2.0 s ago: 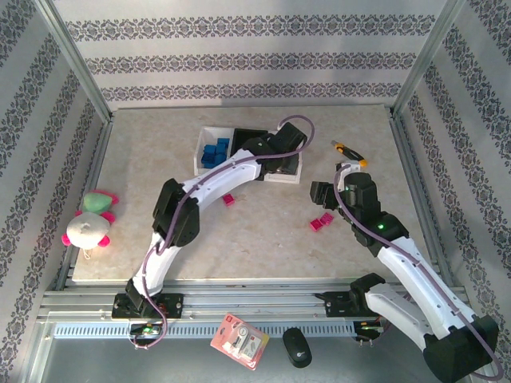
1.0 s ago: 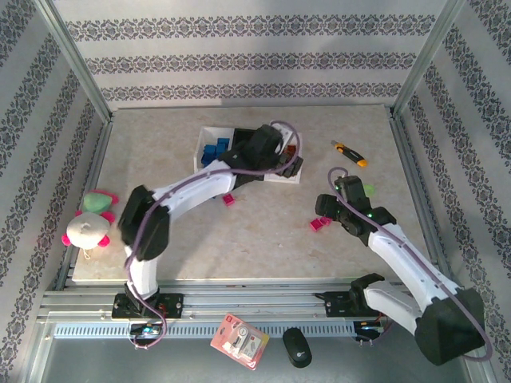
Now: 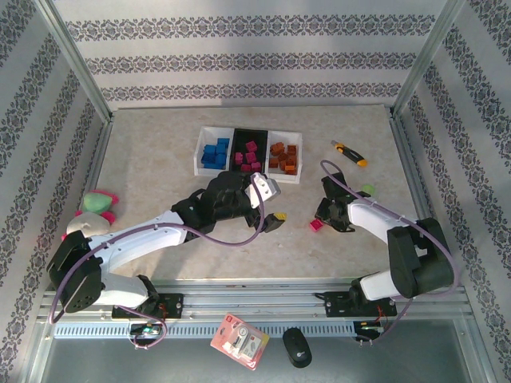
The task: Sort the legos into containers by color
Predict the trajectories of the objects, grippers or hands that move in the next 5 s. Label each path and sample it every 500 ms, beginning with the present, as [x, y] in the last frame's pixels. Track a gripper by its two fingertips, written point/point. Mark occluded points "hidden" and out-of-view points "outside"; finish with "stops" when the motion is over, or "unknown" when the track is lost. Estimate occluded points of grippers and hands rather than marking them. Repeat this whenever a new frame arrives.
robot's left gripper: [270, 185]/[284, 214] [257, 192]/[275, 216] [228, 200]/[251, 221] [223, 198]/[247, 217] [245, 201]/[263, 225] [265, 207]/[276, 236] [266, 208]/[276, 237] [261, 204]/[273, 232] [233, 199]/[253, 222] [214, 196]/[239, 213] [210, 190]/[236, 197]
robot's right gripper: [322, 216]/[332, 221] [313, 196]/[321, 199] [262, 158]/[270, 159] [243, 148]/[258, 148] [284, 169]/[303, 173] [309, 216]/[325, 226] [312, 220]/[323, 228] [304, 209]/[311, 212] [263, 167]/[270, 169] [242, 145]/[253, 146] [249, 137]/[268, 139]

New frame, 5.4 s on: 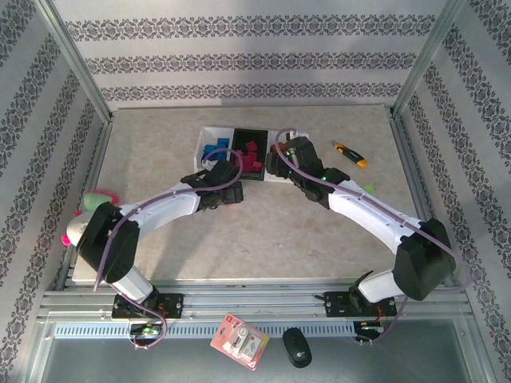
pink lego brick: [228, 199] hidden hidden hidden hidden hidden [257, 156] [257, 156] [257, 156] [257, 156] hidden
robot's left gripper: [209, 195]/[235, 192] [217, 201]/[238, 194] [223, 203]/[234, 199] [227, 200]/[234, 197] [250, 154]/[258, 153] [242, 150]/[263, 151] [215, 157]/[241, 167] [204, 178]/[225, 189] [209, 187]/[217, 191] [207, 166]/[215, 170] [209, 141]/[218, 143]
robot's right gripper: [272, 157]/[292, 158] [286, 160]/[306, 163] [288, 165]/[308, 168] [293, 164]/[312, 168] [296, 167]/[315, 171] [293, 169]/[312, 172] [256, 183]/[276, 176] [234, 198]/[255, 183] [235, 196]/[256, 181] [234, 191]/[255, 175] [232, 186]/[254, 172]

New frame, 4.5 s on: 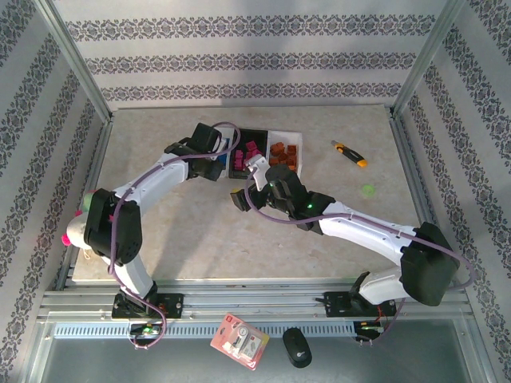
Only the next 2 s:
robot's left gripper: [207, 167]/[215, 171] [209, 142]/[218, 144] [201, 135]/[223, 140] [173, 147]/[202, 153] [152, 175]/[180, 178]
robot's right gripper: [234, 191]/[255, 176] [232, 186]/[254, 171] [236, 182]/[258, 169] [273, 167]/[299, 159] [330, 168]/[358, 168]

